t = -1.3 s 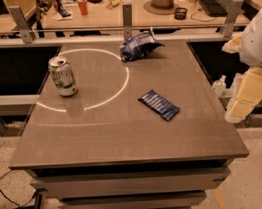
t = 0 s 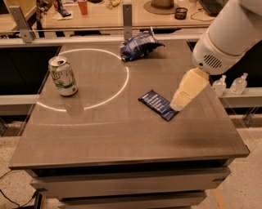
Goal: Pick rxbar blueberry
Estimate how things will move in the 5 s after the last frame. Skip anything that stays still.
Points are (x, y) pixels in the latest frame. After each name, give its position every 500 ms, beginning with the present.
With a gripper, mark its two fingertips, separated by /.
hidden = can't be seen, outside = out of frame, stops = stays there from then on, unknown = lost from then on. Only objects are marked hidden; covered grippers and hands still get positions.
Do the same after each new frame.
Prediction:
dark blue rxbar blueberry: (159, 105) (159, 105) (159, 105) (159, 105) (159, 105) (159, 105) (159, 105) (159, 105) (157, 108) (159, 104) (158, 88)
robot gripper: (175, 107)/(196, 54) (160, 108)/(187, 63) (151, 109)/(179, 70) (145, 112)/(173, 75) (140, 116)/(169, 81) (137, 120)/(165, 86) (136, 122)/(163, 89) (138, 114)/(157, 93) (141, 108)/(151, 98) (143, 104)/(152, 93) (143, 87)/(151, 75)

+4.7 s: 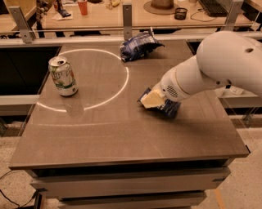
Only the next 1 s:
dark blue rxbar blueberry: (160, 103) (157, 83) (154, 69)
robot gripper: (144, 102)/(152, 91) (142, 83)/(151, 70) (139, 68)/(148, 54)

